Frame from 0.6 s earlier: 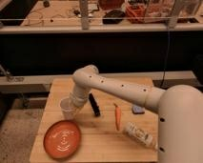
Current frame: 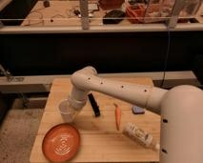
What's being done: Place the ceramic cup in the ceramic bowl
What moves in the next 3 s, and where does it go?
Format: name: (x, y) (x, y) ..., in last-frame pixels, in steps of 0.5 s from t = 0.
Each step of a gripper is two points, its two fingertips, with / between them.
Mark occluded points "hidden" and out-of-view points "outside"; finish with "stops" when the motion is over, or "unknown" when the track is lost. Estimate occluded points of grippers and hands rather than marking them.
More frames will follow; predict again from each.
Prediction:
white cup: (67, 111) (66, 106) (62, 109) (57, 118) (51, 126) (55, 134) (57, 137)
robot's right gripper: (73, 116)/(72, 115) (72, 111)/(71, 110) (70, 108)/(69, 107) (64, 113)/(63, 112) (62, 128)/(60, 127) (65, 136)/(63, 135) (75, 140)/(59, 137)

